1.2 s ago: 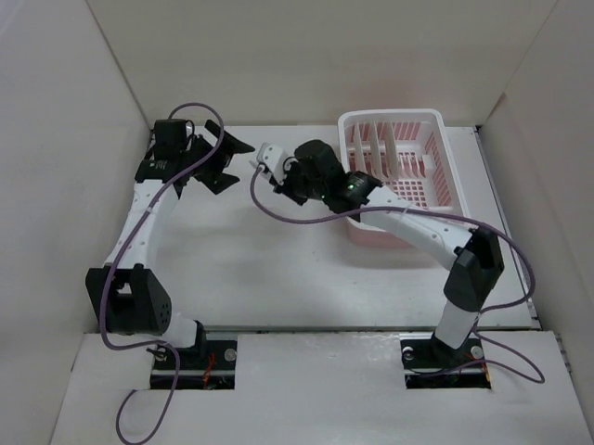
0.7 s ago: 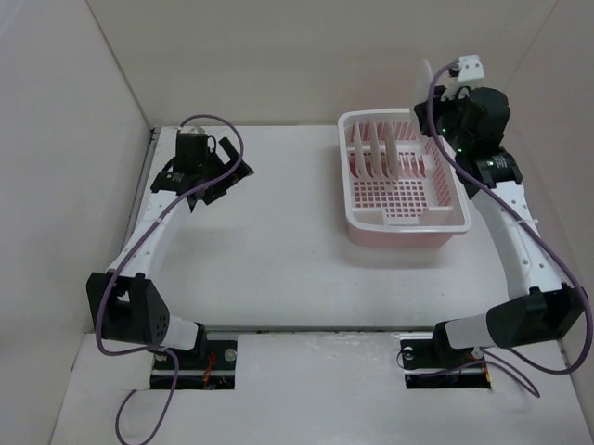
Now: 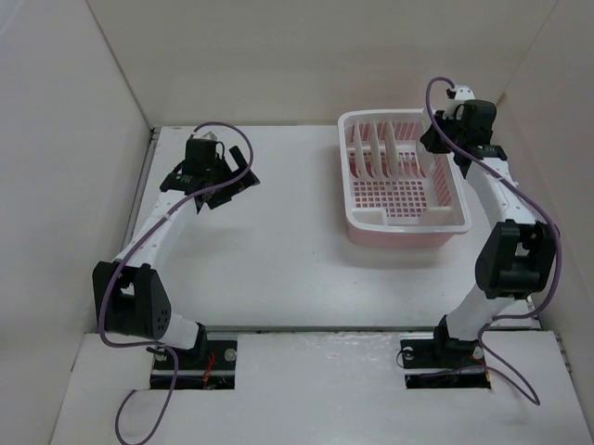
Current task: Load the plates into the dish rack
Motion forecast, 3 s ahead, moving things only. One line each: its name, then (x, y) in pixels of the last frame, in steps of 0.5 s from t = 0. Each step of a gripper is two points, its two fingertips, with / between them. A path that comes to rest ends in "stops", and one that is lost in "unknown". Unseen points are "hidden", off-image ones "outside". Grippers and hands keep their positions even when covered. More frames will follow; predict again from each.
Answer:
white plate: (425, 148) (416, 150) (412, 152) stops
robot's left gripper: (230, 197)/(258, 181) (233, 196)/(260, 180) (234, 194)/(261, 178) (235, 194)/(262, 178) (235, 187)/(262, 172) (203, 142)/(235, 125) (159, 128)/(191, 100)
robot's right gripper: (422, 138)/(424, 138) (414, 142)/(416, 142) (411, 147)/(412, 147) (402, 147)/(413, 147) (407, 124)/(436, 125) (440, 99)/(478, 100) (478, 129)/(525, 134)

